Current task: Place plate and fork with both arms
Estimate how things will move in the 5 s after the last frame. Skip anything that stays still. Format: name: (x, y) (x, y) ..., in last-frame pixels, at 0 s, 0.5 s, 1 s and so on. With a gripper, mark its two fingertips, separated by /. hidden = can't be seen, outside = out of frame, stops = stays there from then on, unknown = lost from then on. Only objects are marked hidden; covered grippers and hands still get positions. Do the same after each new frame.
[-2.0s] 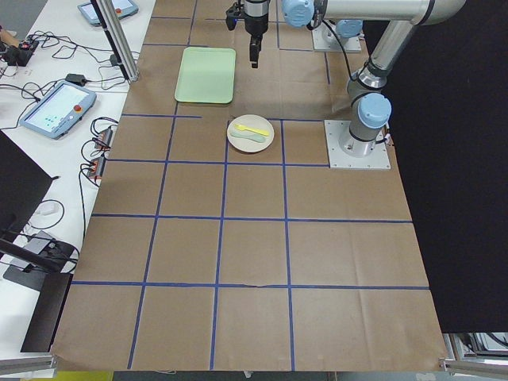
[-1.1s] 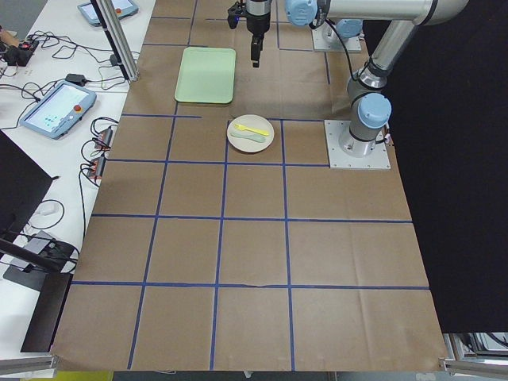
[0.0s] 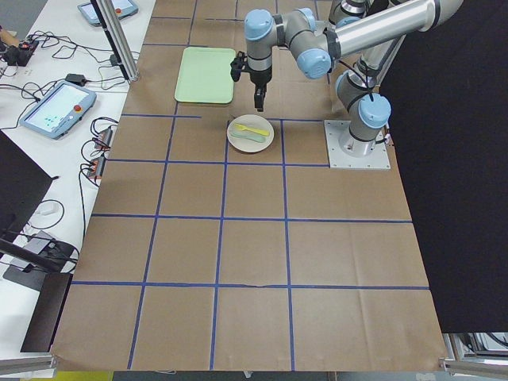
round white plate: (250, 133) (250, 133) (250, 133) (250, 133) (250, 133) (250, 133) (249, 132) (246, 128) (243, 124) (230, 107) (214, 86)
robot's left gripper: (261, 110)/(264, 92) (259, 130)/(263, 112) (251, 150)/(256, 131) (245, 158)/(250, 139) (244, 159)/(248, 141) (244, 157)/(247, 143) (245, 153)/(246, 147) (245, 150)/(246, 150) (242, 144)/(242, 144) (230, 124)/(230, 123) (211, 100)/(211, 100)

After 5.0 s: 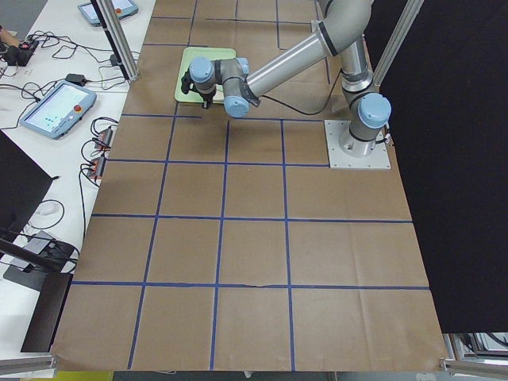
round white plate: (214, 87) (207, 74) (205, 72) stops
robot's left gripper: (212, 102)/(212, 101) (202, 85)/(202, 85) (199, 84)/(199, 84) (197, 86)/(198, 85) (197, 86)/(197, 85) (197, 88)/(198, 83) (197, 84)/(202, 68) (225, 66)/(229, 48) (267, 56)/(269, 39) (266, 60)/(268, 44) (258, 62)/(260, 46)
robot's right gripper: outside outside outside outside outside outside outside outside outside (220, 6)/outside (210, 25)/(213, 13)

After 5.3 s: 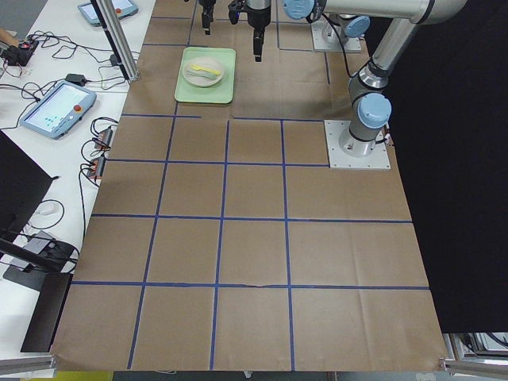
robot's right gripper: (208, 34)/(211, 22) (203, 56)/(206, 44) (200, 66)/(204, 55) (202, 68)/(204, 61) (203, 71)/(204, 65) (202, 72)/(204, 66) (203, 71)/(204, 67) (203, 72)/(204, 67) (203, 71)/(204, 69) (203, 70)/(203, 68) (201, 65)/(202, 63)

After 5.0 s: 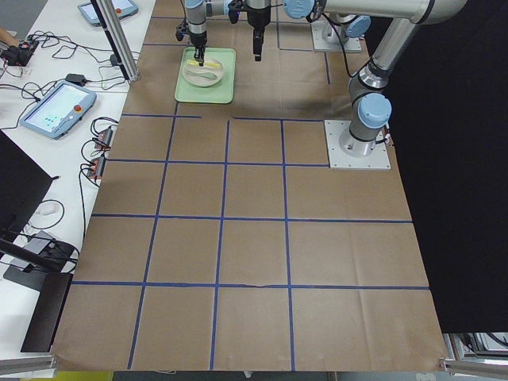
yellow fork: (203, 64) (206, 56) (209, 48) (210, 46) (210, 53) stops
robot's right gripper: (201, 66)/(202, 64) (203, 55)/(204, 53) (206, 47)/(207, 45) (209, 48)/(210, 46) (209, 55)/(209, 53) (207, 55)/(208, 49) (208, 41)/(210, 30) (221, 11)/(221, 0) outside outside outside

